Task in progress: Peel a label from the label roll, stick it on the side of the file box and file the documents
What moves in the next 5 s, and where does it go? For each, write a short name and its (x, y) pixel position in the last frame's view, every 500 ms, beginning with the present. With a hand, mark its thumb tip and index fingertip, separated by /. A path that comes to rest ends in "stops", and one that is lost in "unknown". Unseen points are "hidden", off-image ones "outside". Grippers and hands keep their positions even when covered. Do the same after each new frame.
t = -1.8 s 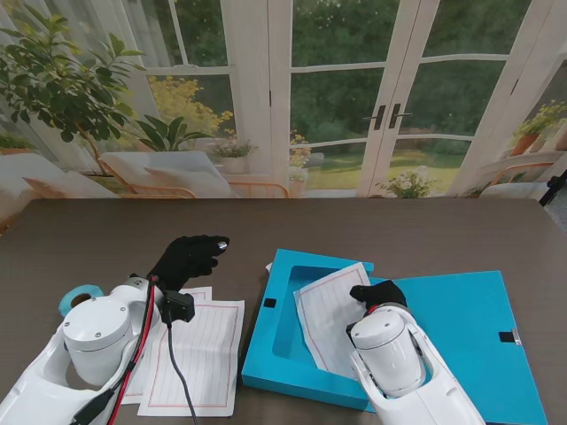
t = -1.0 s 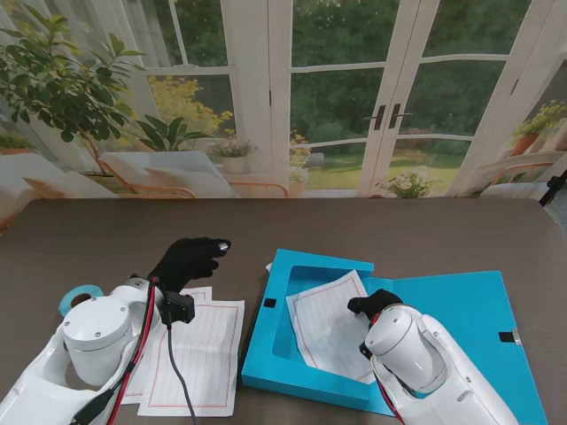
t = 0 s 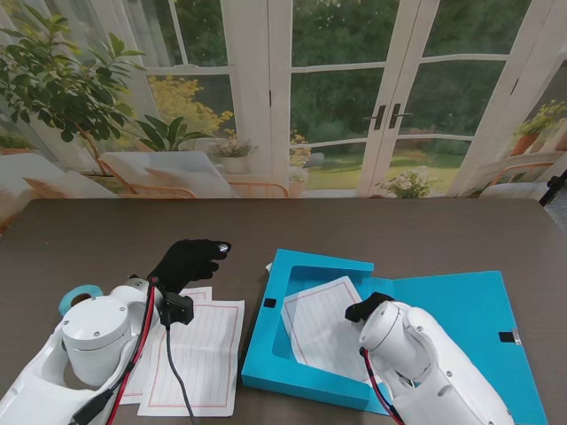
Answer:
red-lined paper sheet: (330, 335) (342, 335) (339, 330) (341, 332) (337, 331) stops
left black-gloved robot hand: (225, 249)/(230, 245) (225, 251)/(230, 249) (224, 254)/(229, 251) (225, 254)/(229, 251) (225, 253)/(229, 251) (224, 252)/(229, 250) (224, 254)/(229, 251) (225, 255)/(229, 253) (224, 257)/(228, 255) (222, 261)/(225, 258) (220, 265)/(224, 261)
right black-gloved robot hand: (346, 314)/(355, 315) (361, 321)/(369, 319) (361, 320)/(368, 313) (361, 321)/(369, 315) (357, 316)/(365, 314) (353, 313)/(361, 314) (353, 322)/(361, 319) (353, 319)/(363, 314) (349, 310)/(356, 303) (336, 289)/(334, 280) (324, 273)/(313, 260)

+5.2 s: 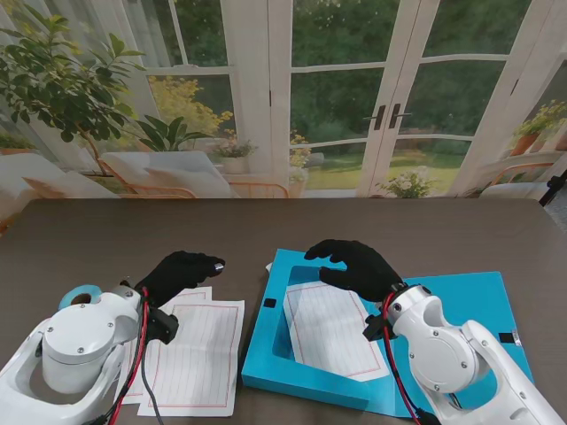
left black-gloved robot hand: (220, 267)/(224, 262) (193, 290)/(190, 286) (175, 309)/(167, 318) (159, 314)/(152, 320) (140, 335)/(133, 344) (145, 334)/(139, 348) (155, 329)/(147, 347) (162, 325)/(152, 346) (165, 324)/(153, 347) (169, 322)/(155, 348) (169, 319)/(153, 346)
right black-gloved robot hand: (320, 273)/(305, 257) (317, 279)/(299, 256) (315, 281)/(297, 259) (312, 283)/(294, 265) (308, 286)/(291, 269) (309, 287)/(292, 271) (311, 288)/(294, 273) stops

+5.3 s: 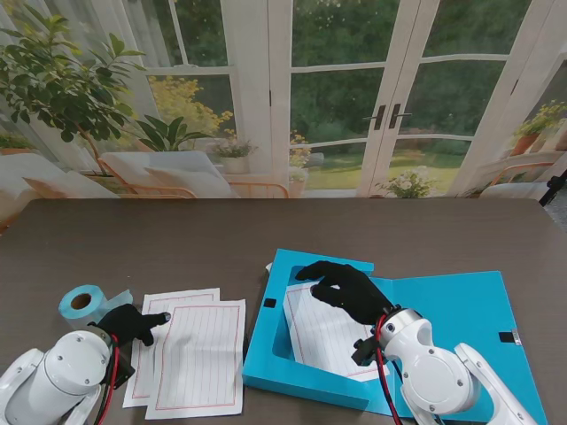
left black-gloved robot hand: (168, 316)/(151, 344) (172, 322)/(151, 350) (174, 325)/(151, 353) (175, 325)/(152, 355) (177, 323)/(156, 350) (175, 328)/(154, 350) (178, 328)/(156, 350) (172, 332)/(155, 352) (169, 336)/(156, 349) stops

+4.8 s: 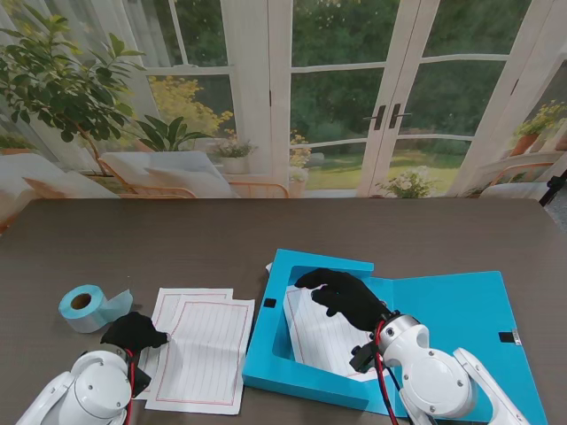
left black-gloved robot hand: (168, 338)/(158, 346) (166, 337)/(156, 348) (166, 336)/(152, 346) (167, 332)/(149, 344) (169, 327)/(152, 343) (172, 327)/(155, 344) (173, 332)/(156, 349) (172, 333)/(154, 349) (172, 334)/(157, 344) (179, 328)/(163, 341) (176, 338)/(165, 345)

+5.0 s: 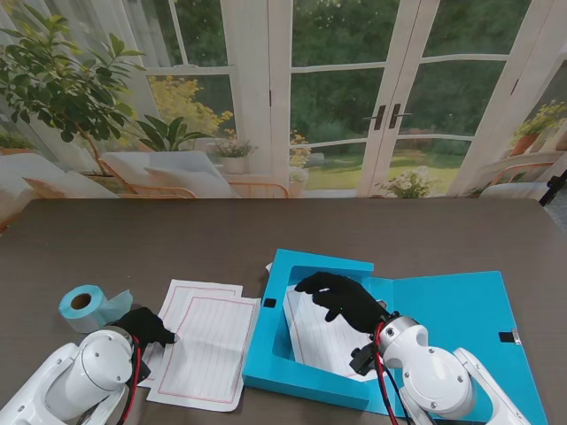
red-lined paper sheet: (208, 352) (210, 352) (209, 351) (209, 350) (211, 347) (209, 336) (207, 323) (210, 306) (230, 276) (253, 264) (269, 269)
left black-gloved robot hand: (176, 338)/(165, 345) (179, 339)/(170, 343) (180, 333)/(169, 337) (180, 329)/(175, 324) (182, 321)/(176, 316) (179, 311)/(174, 307) (176, 302)/(172, 296) (175, 286)/(173, 281) (189, 260)/(187, 255) (211, 247)/(209, 241) (227, 251)/(225, 244)
right black-gloved robot hand: (314, 298)/(295, 289) (314, 298)/(295, 289) (314, 298)/(295, 289) (315, 299)/(295, 290) (315, 301)/(296, 292) (314, 302)/(296, 293) (313, 303)/(295, 293) (313, 304)/(294, 293) (312, 302)/(296, 288) (312, 299)/(302, 273) (313, 289)/(311, 259)

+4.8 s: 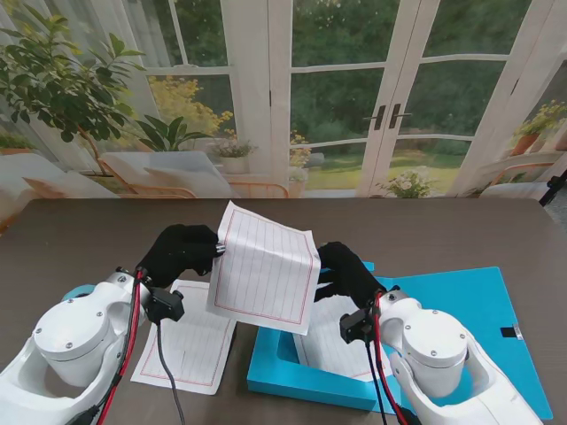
red-lined paper sheet: (264, 269) (278, 267) (288, 262) (291, 258) (303, 261) (324, 279) (337, 304) (340, 313) (340, 316) (342, 317) (345, 324)
left black-gloved robot hand: (223, 249)/(221, 243) (235, 255)/(233, 248) (245, 260)/(243, 252) (246, 256)/(246, 248) (236, 248)/(241, 239) (229, 245)/(237, 237) (228, 246)/(236, 238) (228, 245)/(237, 238) (230, 247)/(239, 240) stops
right black-gloved robot hand: (314, 297)/(308, 259) (312, 275)/(315, 260) (310, 263)/(320, 261) (310, 262)/(322, 261) (320, 262)/(331, 261) (338, 278)/(348, 276) (349, 301)/(359, 296) (358, 309)/(366, 302) (361, 309)/(369, 305) (359, 308)/(367, 304) (360, 311)/(369, 308)

